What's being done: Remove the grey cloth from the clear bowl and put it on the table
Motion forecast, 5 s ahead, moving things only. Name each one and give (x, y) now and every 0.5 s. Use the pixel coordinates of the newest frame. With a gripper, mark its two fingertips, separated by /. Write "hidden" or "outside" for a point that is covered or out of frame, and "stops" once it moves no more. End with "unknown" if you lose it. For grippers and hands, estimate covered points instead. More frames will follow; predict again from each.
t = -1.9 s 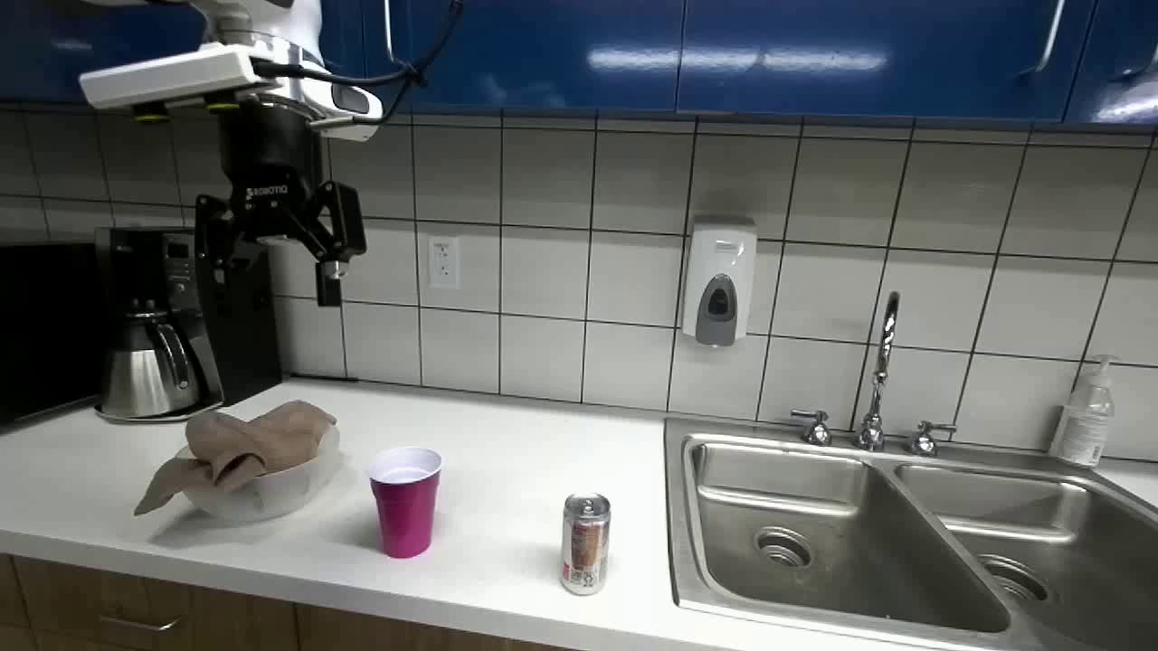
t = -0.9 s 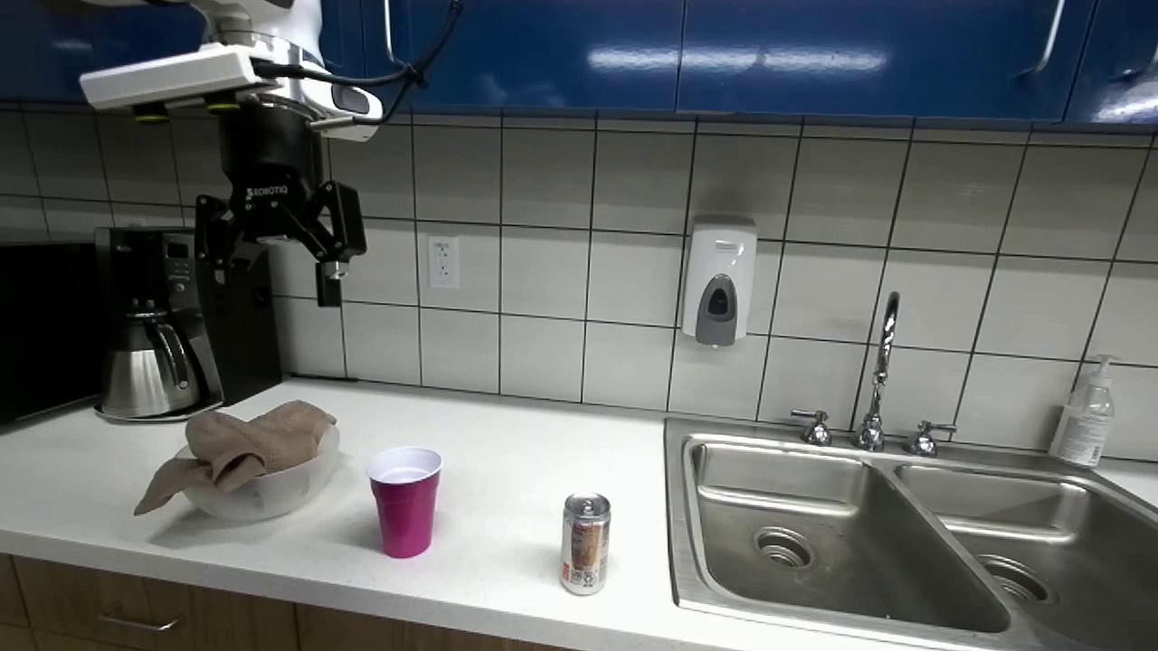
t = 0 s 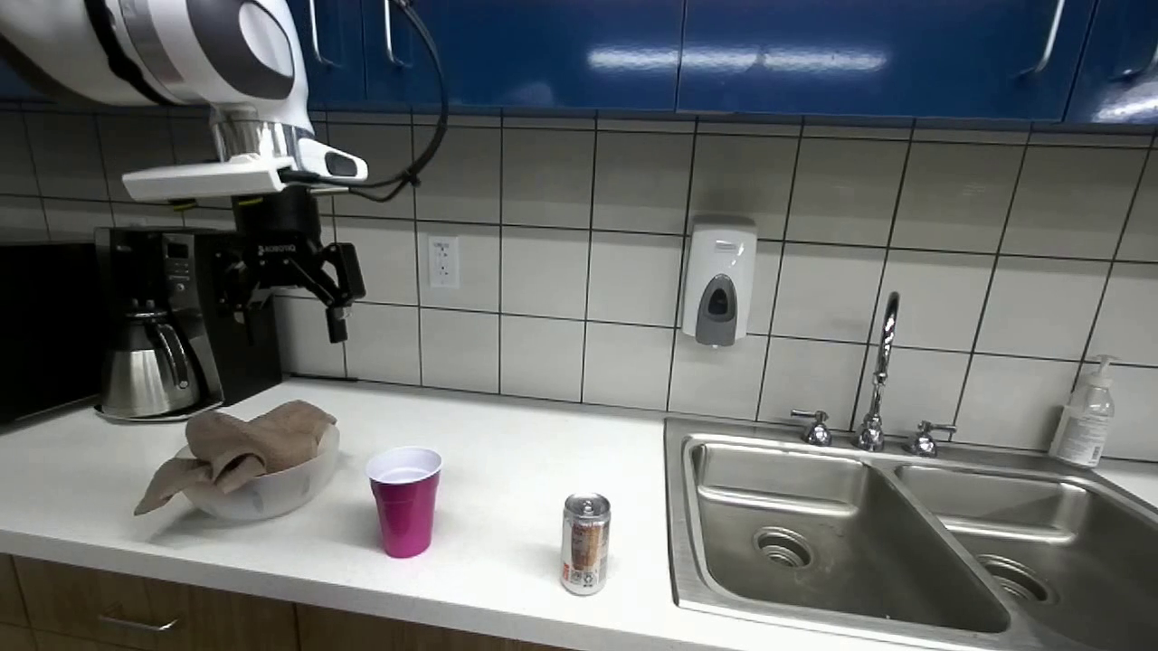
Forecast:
gripper: (341, 339)/(264, 344) (334, 368)/(264, 371) (323, 385)/(254, 388) (301, 408)/(231, 413) (297, 430)/(227, 436) (284, 445)/(211, 450) (278, 455)/(205, 458) (276, 464)/(204, 465) (265, 476)/(219, 476) (251, 478)/(246, 478) (256, 477)/(251, 477)

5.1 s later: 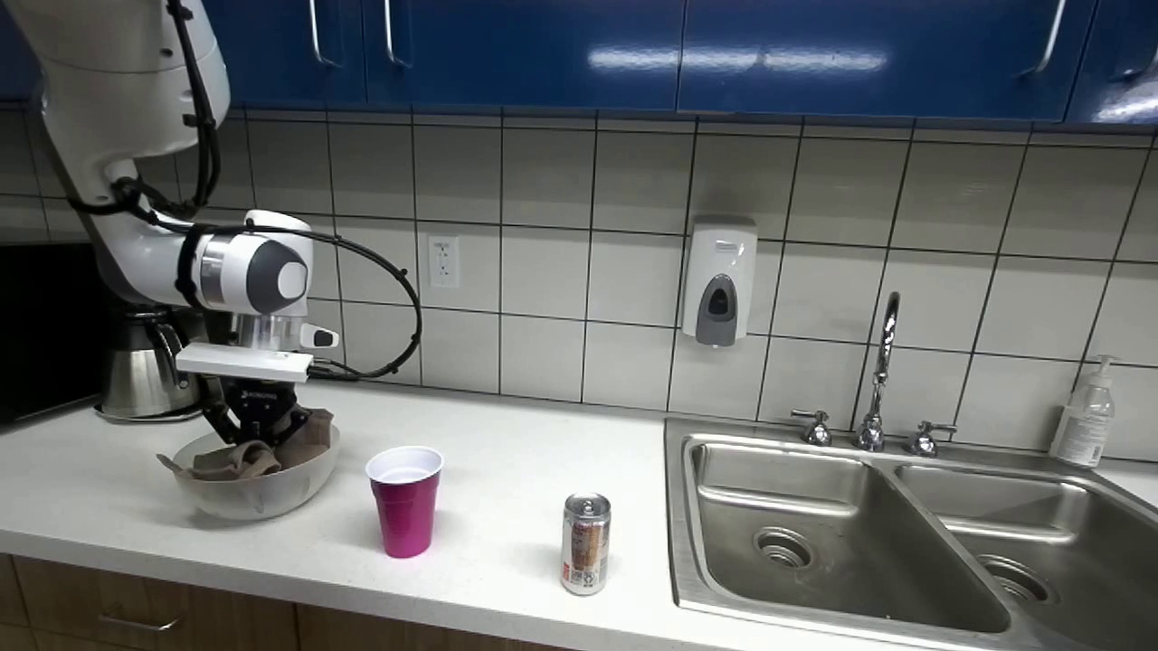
grey-brown cloth: (255, 454) (262, 449) (273, 429) (284, 409) (295, 389) (333, 383) (395, 380) (421, 384) (440, 401) (462, 421) (466, 443)
gripper: (258, 472)/(253, 472) (264, 444)/(260, 444) (276, 418)/(272, 418) (281, 385)/(277, 386) (305, 357)/(301, 357) (343, 344)/(339, 344) (389, 330)/(386, 331) (418, 338)/(415, 339) (441, 355)/(437, 356) (460, 385)/(456, 386) (469, 411)/(466, 412)

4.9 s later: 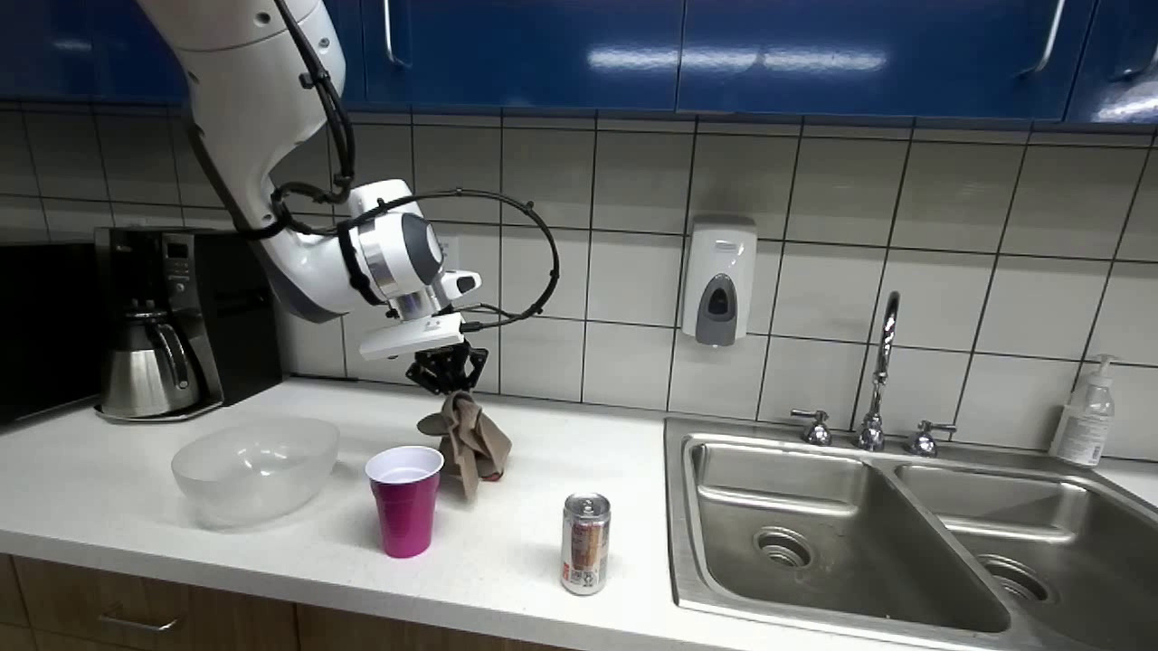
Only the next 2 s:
grey-brown cloth: (467, 441) (463, 457) (470, 479) stops
gripper: (468, 408)/(465, 409) (469, 426)/(464, 427) (478, 418)/(443, 425) (458, 391)/(407, 403) (417, 374)/(361, 385)

